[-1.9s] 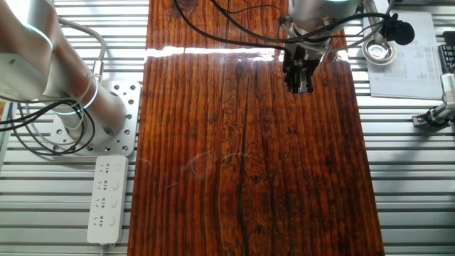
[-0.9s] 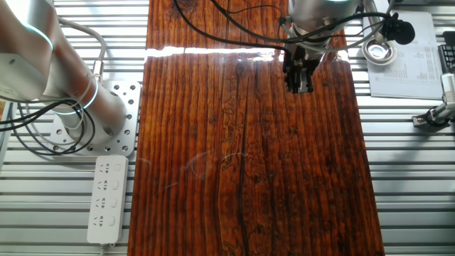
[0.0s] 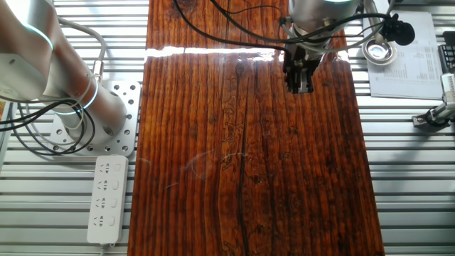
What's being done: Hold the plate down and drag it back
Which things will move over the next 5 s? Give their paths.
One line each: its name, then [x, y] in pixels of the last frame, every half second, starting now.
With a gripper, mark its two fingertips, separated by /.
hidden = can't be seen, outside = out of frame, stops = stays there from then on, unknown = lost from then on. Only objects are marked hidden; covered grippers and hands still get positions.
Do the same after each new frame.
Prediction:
gripper: [290, 90]/[290, 90] [290, 90]/[290, 90] [289, 90]/[289, 90] [294, 91]/[294, 91] [302, 88]/[302, 88] [310, 84]/[310, 84] [312, 76]/[312, 76] [313, 71]/[313, 71] stops

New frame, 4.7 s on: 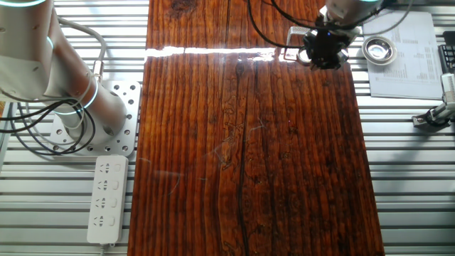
gripper: [314, 71]/[314, 71] [311, 71]/[317, 74] [307, 70]/[321, 75] [306, 65]/[326, 71] [299, 66]/[325, 70] [293, 58]/[320, 63] stops

